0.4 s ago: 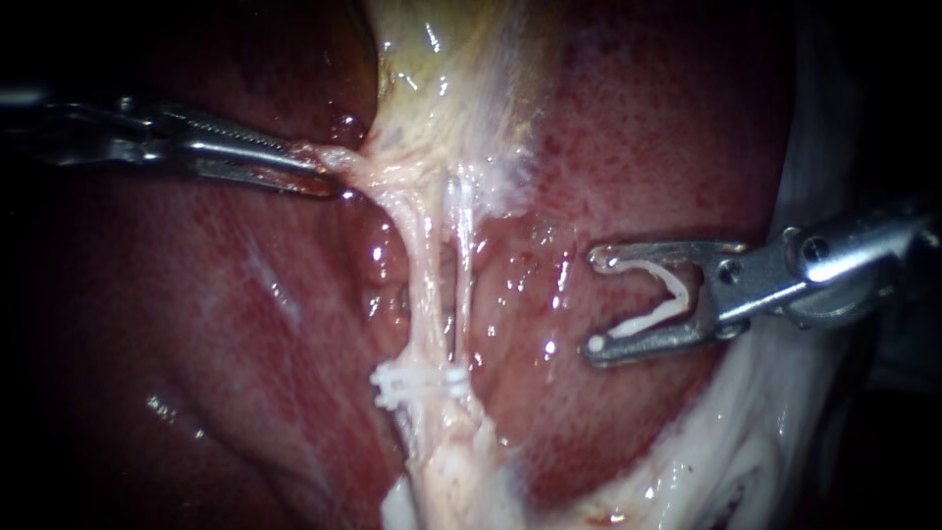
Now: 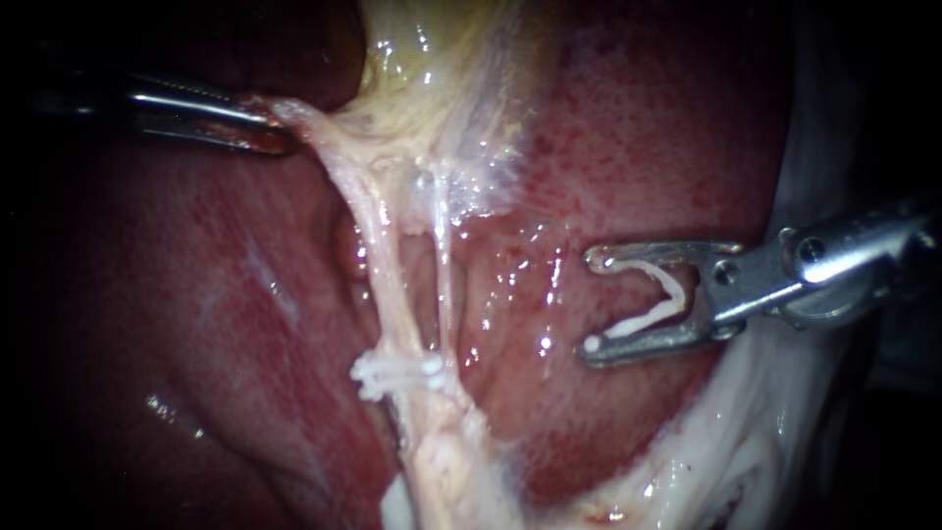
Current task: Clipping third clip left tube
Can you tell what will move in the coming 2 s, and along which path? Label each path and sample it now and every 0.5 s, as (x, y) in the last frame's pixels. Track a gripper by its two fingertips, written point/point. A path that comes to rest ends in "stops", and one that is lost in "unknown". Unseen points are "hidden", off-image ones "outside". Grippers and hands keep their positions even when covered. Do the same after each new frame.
white surgical clip: (645, 297) (536, 311) (488, 309) (438, 310) (382, 319)
right gripper: (587, 258)/(580, 352) (483, 275)/(465, 362) (440, 277)/(423, 353) (393, 281)/(376, 348) (327, 297)/(314, 360)

